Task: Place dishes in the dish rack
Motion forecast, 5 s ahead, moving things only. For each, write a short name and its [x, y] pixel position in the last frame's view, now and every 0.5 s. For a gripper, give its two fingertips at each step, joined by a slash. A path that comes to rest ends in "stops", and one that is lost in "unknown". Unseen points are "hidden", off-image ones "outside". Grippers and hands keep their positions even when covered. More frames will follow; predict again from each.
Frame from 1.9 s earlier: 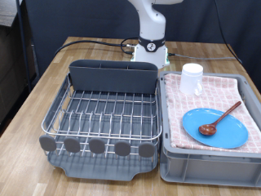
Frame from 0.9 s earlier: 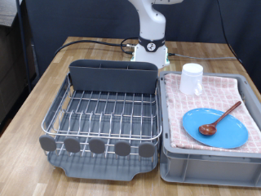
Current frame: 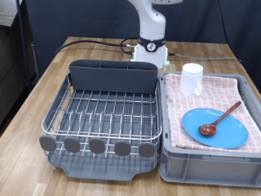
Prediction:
gripper: outside [210, 6]/[243, 10] [211, 20]/[243, 26] [226, 42]/[257, 51] [230, 67]/[259, 75] [224, 82]/[254, 91] [220, 93]/[249, 103] [215, 103]/[243, 113] [213, 109]/[241, 120] [213, 113]/[239, 124] [219, 117]/[232, 122]

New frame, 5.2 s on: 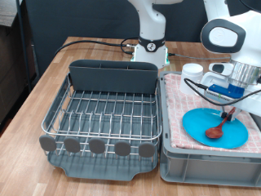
brown wooden spoon: [223, 122] [226, 118] [230, 96] [223, 73] [206, 63] [188, 53] [176, 49] [161, 47] [150, 47] [145, 48] [139, 51]
gripper: [222, 118]/[228, 121] [226, 115]/[229, 117] [233, 94]/[236, 95] [225, 69]/[228, 70] [214, 61]/[216, 62] [190, 52]/[191, 53] [180, 48]/[181, 50] [162, 47]/[163, 48] [153, 47]/[153, 48] [148, 47]/[147, 48] [142, 50]/[142, 52]

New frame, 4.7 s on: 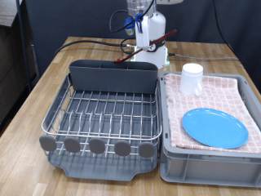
brown wooden spoon: [144, 48] [137, 54] [131, 60] [125, 68] [123, 71] stops
gripper: [146, 47]/[146, 49] [140, 53]/[140, 55] [131, 62]/[131, 63] [127, 61]/[126, 66] [132, 50]/[129, 61] [144, 36]/[146, 47] [162, 30]/[177, 41] [170, 35]/[188, 44] [189, 41]/[211, 51] [198, 58]/[222, 66] [193, 81]/[218, 86]

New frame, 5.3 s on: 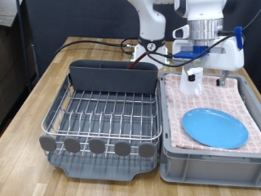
blue plate: [215, 128] [215, 128] [215, 128] [215, 128] [215, 128] [216, 129] [220, 130] [225, 131] [224, 131] [222, 129] [215, 122]
gripper: [193, 82]/[218, 86] [191, 90]/[217, 92] [191, 99]/[215, 101] [189, 105]/[213, 107] [189, 110]/[214, 112] [190, 114]/[214, 116] [192, 115]/[208, 117] [198, 117]/[200, 117] [197, 117]/[199, 117] [196, 112]/[197, 112] [191, 102]/[192, 102]

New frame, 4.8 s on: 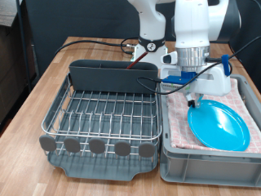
blue plate: [219, 126] [209, 115] [199, 101] [187, 86] [161, 77] [138, 70] [120, 65] [100, 64] [81, 62] [78, 69] [79, 79]
gripper: [193, 107]/[194, 107] [187, 93]/[188, 93] [185, 76]/[186, 76] [175, 61]/[175, 61] [155, 54]/[155, 54] [121, 40]/[121, 40] [107, 34]/[107, 34] [77, 25]/[78, 25] [69, 29]/[70, 30] [69, 39]/[70, 39] [69, 51]/[70, 52]

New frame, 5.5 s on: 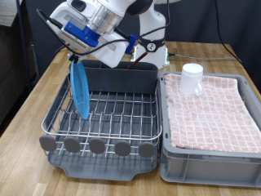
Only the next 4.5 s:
blue plate: [80, 89] [79, 95] [79, 101] [78, 103] stops
gripper: [72, 61]/[72, 62] [73, 69]/[73, 69] [73, 73]/[73, 73] [65, 69]/[81, 77] [64, 65]/[93, 76] [66, 41]/[98, 49] [95, 25]/[128, 28] [112, 26]/[144, 27] [143, 35]/[173, 35] [173, 37]/[201, 35]

